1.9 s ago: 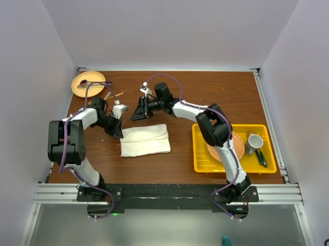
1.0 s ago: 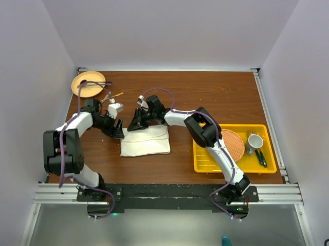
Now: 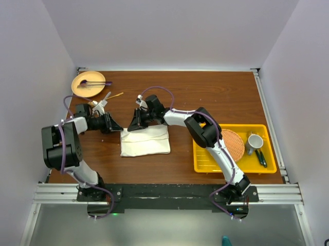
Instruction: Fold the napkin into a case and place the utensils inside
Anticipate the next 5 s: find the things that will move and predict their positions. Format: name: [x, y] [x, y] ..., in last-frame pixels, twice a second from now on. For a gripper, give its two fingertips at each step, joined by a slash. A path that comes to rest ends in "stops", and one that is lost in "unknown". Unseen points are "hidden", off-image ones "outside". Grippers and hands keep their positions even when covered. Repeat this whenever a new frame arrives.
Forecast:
robot's left gripper: [122, 129]/[123, 129] [122, 132]/[122, 132] [125, 124]/[126, 124] [125, 136]/[126, 135] [124, 127]/[125, 127] [126, 121]/[128, 120] [128, 132]/[129, 131] [128, 132]/[128, 132] [127, 133]/[128, 133] [127, 134]/[127, 134] [124, 131]/[126, 130]
robot's right gripper: [129, 130]/[130, 131] [129, 130]/[130, 131] [129, 130]/[130, 131] [129, 130]/[130, 130] [129, 123]/[130, 123] [129, 123]/[130, 123] [129, 123]/[132, 124] [144, 132]/[148, 134] [149, 131]/[152, 133] [154, 136]/[156, 137] [154, 134]/[156, 135]

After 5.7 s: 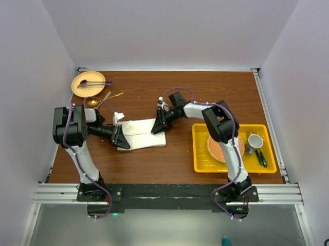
robot's left gripper: [129, 147]/[130, 146] [127, 127]/[131, 135] [131, 143]/[132, 152] [132, 141]/[132, 142] [138, 141]/[138, 141] [137, 138]/[137, 138] [135, 132]/[137, 138] [143, 140]/[143, 148] [144, 143]/[144, 143] [147, 136]/[147, 136] [143, 142]/[143, 146]

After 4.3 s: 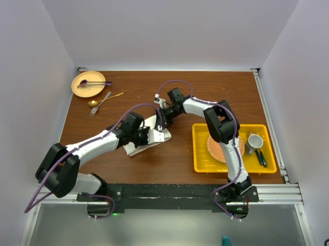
robot's left gripper: [148, 141]/[148, 141] [145, 137]/[146, 139] [140, 150]/[140, 155] [143, 145]/[143, 145] [142, 139]/[142, 139] [138, 135]/[138, 135] [138, 137]/[138, 137] [138, 137]/[138, 137] [138, 140]/[138, 140] [138, 142]/[138, 142] [137, 135]/[138, 136]
robot's right gripper: [155, 132]/[157, 131] [156, 132]/[157, 132] [156, 132]/[158, 132] [156, 132]/[158, 132] [156, 132]/[158, 132] [156, 132]/[158, 132] [158, 131]/[162, 129] [155, 131]/[155, 119] [153, 140]/[149, 129] [147, 141]/[146, 137] [148, 137]/[148, 137]

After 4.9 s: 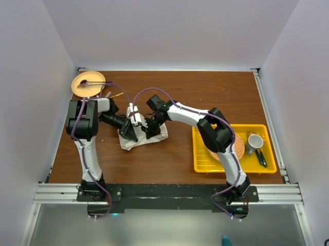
white cloth napkin: [142, 134] [143, 134] [144, 134] [145, 134] [147, 133] [147, 133] [148, 131] [149, 130] [149, 130] [150, 139] [151, 145]
robot's left gripper: [137, 140]/[138, 140] [126, 123]/[129, 131] [126, 138]/[130, 153] [132, 141]/[134, 151] [134, 140]/[134, 140] [135, 135]/[135, 135] [136, 134]/[136, 134] [136, 132]/[136, 132] [134, 136]/[134, 136] stops
robot's right gripper: [147, 138]/[147, 138] [149, 137]/[149, 137] [149, 137]/[149, 137] [149, 137]/[149, 137] [150, 137]/[150, 137] [150, 137]/[150, 137] [150, 138]/[150, 134] [143, 137]/[143, 129] [143, 122]/[144, 118] [148, 132]/[148, 131] [151, 142]/[151, 141]

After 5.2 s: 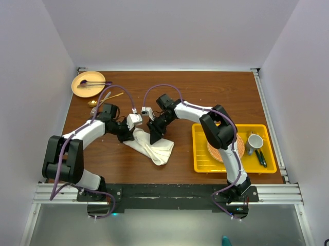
white cloth napkin: [151, 146] [151, 145] [151, 144] [151, 144] [151, 143] [151, 143] [151, 143] [151, 142] [151, 141] [152, 140] [152, 137]
robot's left gripper: [134, 139]/[134, 139] [135, 136]/[135, 136] [134, 135]/[134, 135] [135, 135]/[135, 135] [135, 134]/[135, 134] [135, 133]/[135, 133] [134, 133]/[134, 133] [134, 133]/[134, 133] [134, 133]/[134, 133] [132, 131]/[133, 133] [126, 113]/[129, 117]
robot's right gripper: [150, 144]/[152, 141] [139, 134]/[141, 129] [138, 132]/[140, 128] [139, 134]/[141, 132] [140, 135]/[141, 130] [136, 136]/[139, 130] [134, 135]/[136, 130] [135, 135]/[137, 129] [135, 139]/[137, 134] [136, 135]/[136, 135] [139, 134]/[140, 134]

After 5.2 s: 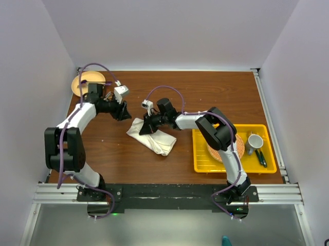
white cloth napkin: [152, 137] [153, 136] [154, 135] [155, 134] [155, 134] [155, 134] [154, 133] [153, 130] stops
robot's left gripper: [129, 113]/[132, 117] [136, 121]/[139, 125] [135, 124]/[135, 124] [135, 122]/[135, 122] [136, 118]/[136, 118] [136, 125]/[136, 125] [135, 127]/[135, 127] [135, 126]/[135, 126] [136, 123]/[136, 123] [135, 124]/[135, 125] [128, 110]/[134, 120]
robot's right gripper: [140, 134]/[140, 134] [140, 133]/[140, 133] [142, 131]/[142, 131] [144, 130]/[144, 130] [144, 130]/[144, 130] [144, 130]/[144, 130] [143, 129]/[143, 129] [141, 125]/[141, 125] stops

